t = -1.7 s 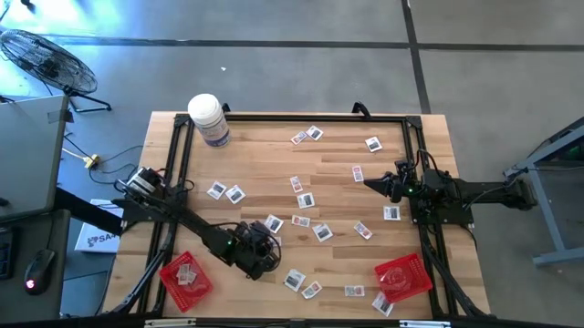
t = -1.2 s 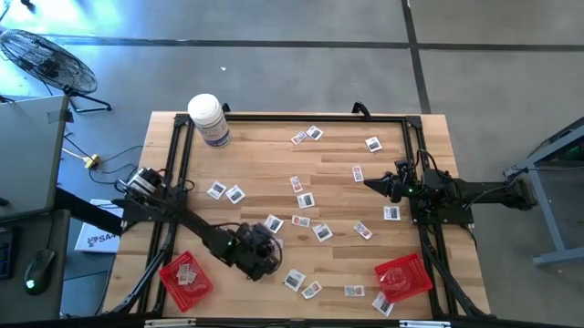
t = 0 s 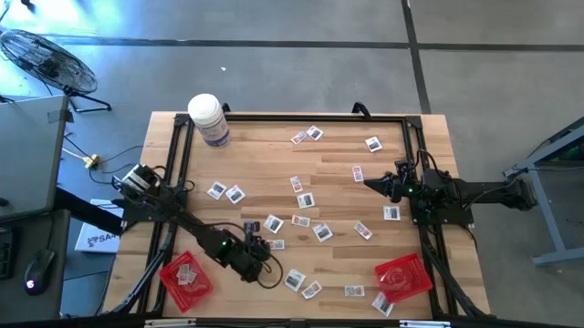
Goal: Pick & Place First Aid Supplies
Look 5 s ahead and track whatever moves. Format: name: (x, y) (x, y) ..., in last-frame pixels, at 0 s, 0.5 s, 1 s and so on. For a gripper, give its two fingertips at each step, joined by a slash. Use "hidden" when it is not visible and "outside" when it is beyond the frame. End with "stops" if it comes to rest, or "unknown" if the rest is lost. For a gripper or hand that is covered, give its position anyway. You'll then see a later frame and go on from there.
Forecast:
small narrow white packet: (275, 244) (275, 243) (275, 240) (275, 237) (266, 247) (219, 261) (184, 273) (188, 276) hidden hidden (188, 272)
robot's left gripper: (267, 246)/(266, 252) (269, 244)/(268, 250) (269, 242)/(269, 242) (270, 244)/(270, 244) (265, 254)/(265, 254) (211, 263)/(211, 263) (176, 275)/(176, 275) (184, 275)/(184, 275) (183, 272)/(186, 276) (215, 267)/(218, 274) (255, 231)/(257, 238)

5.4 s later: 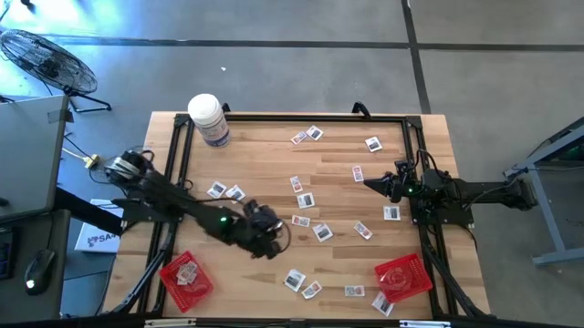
small narrow white packet: (300, 220) (300, 220) (305, 221) (308, 222) (307, 222) (302, 218) (302, 218) (297, 216) (293, 215) (282, 216) hidden
robot's left gripper: (280, 221)/(283, 227) (293, 211)/(300, 219) (294, 216)/(302, 223) (294, 216)/(302, 224) (291, 212)/(298, 221) (289, 207)/(297, 215) (288, 206)/(296, 213) (289, 208)/(293, 211) (287, 208)/(287, 208) (283, 213)/(283, 213) (246, 237)/(246, 237)

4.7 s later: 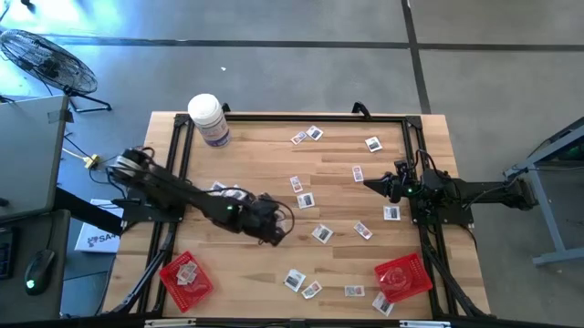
small narrow white packet: (277, 216) hidden hidden hidden hidden (189, 270) stops
robot's left gripper: (278, 217)/(278, 217) (214, 247)/(214, 247) (184, 268)/(184, 268) (185, 267)/(186, 268) (182, 256)/(185, 260) (233, 205)/(237, 209) (255, 189)/(259, 192) (284, 190)/(288, 194) (291, 175)/(299, 180) (288, 176)/(296, 180) (276, 179)/(284, 185)

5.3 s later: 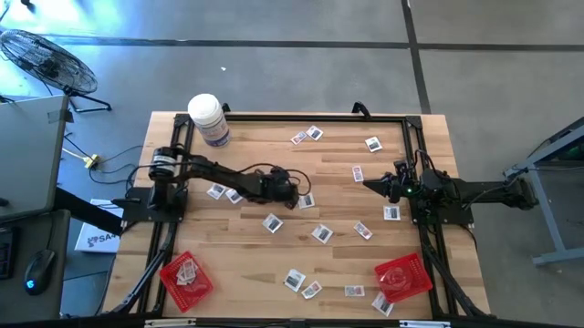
small narrow white packet: hidden hidden hidden hidden hidden hidden hidden (283, 209) (276, 209) (270, 208) (268, 208)
robot's left gripper: (274, 188)/(281, 193) (275, 213)/(280, 219) (271, 214)/(276, 219) (270, 213)/(275, 218) (274, 217)/(280, 222) (275, 210)/(280, 215) (275, 207)/(281, 211) (277, 208)/(277, 208) (271, 202)/(271, 202) (254, 205)/(254, 205) (257, 202)/(263, 205)

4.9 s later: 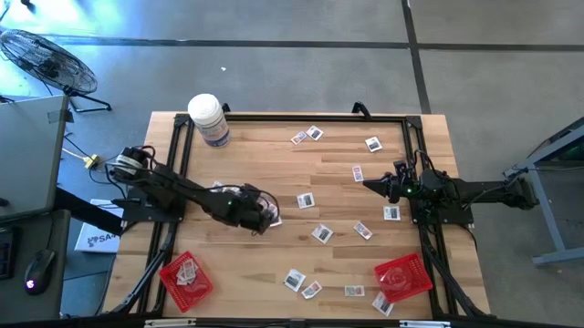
small narrow white packet: (268, 208) (268, 207) hidden hidden (263, 209) hidden hidden hidden hidden hidden (186, 264)
robot's left gripper: (256, 203)/(260, 205) (260, 202)/(266, 205) (263, 204)/(267, 206) (264, 205)/(265, 205) (254, 207)/(254, 207) (192, 252)/(192, 252) (186, 267)/(186, 267) (179, 260)/(180, 261) (175, 260)/(179, 265) (249, 264)/(250, 271) (293, 267)/(291, 279)

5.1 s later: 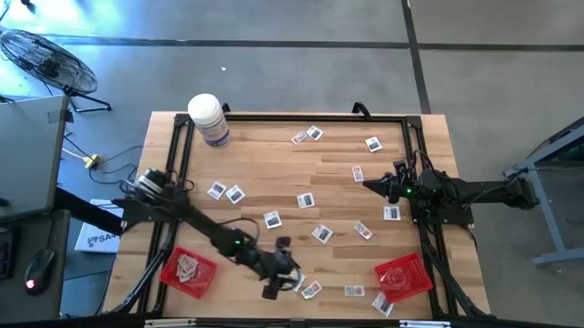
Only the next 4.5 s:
small narrow white packet: (311, 290) (311, 290) (313, 288) (316, 263) hidden hidden (279, 250) stops
robot's left gripper: (300, 269)/(297, 282) (312, 283)/(307, 294) (314, 287)/(308, 298) (316, 254)/(315, 266) (304, 241)/(304, 252) (282, 244)/(282, 256) (281, 246)/(282, 257) (278, 251)/(280, 263) (278, 251)/(278, 262) (278, 252)/(276, 260)

